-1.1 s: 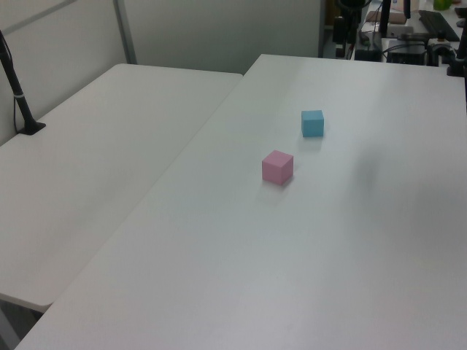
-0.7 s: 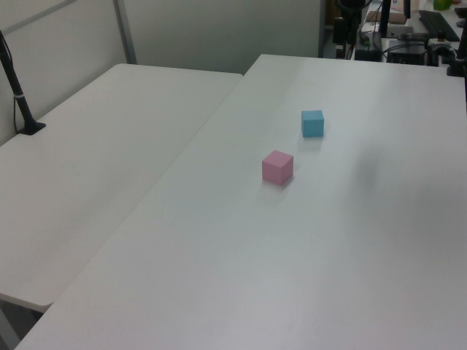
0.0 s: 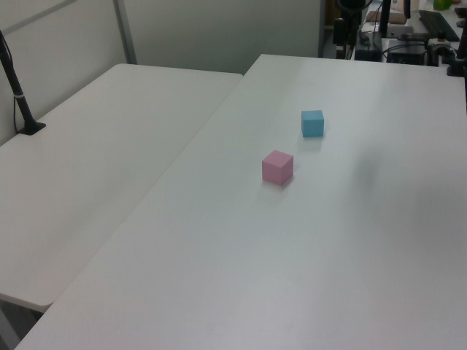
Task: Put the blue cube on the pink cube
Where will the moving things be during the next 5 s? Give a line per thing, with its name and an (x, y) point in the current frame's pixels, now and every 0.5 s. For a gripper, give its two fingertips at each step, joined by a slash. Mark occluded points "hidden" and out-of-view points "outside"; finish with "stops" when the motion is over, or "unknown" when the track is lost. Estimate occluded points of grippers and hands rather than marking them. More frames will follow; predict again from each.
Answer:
blue cube: (312, 123) (312, 123) (312, 123) (312, 123) (312, 124) (310, 124) (296, 119) (278, 147) (277, 142) (277, 146) (276, 149)
gripper: (352, 45)/(341, 58) (348, 50)/(342, 63) (330, 68)/(325, 83) (319, 99)/(317, 114) (314, 112)/(314, 128) (312, 120)/(310, 131) (298, 111)/(293, 120) (280, 143)/(273, 153) (279, 134)/(273, 145) (280, 135)/(272, 152) (285, 115)/(274, 134)

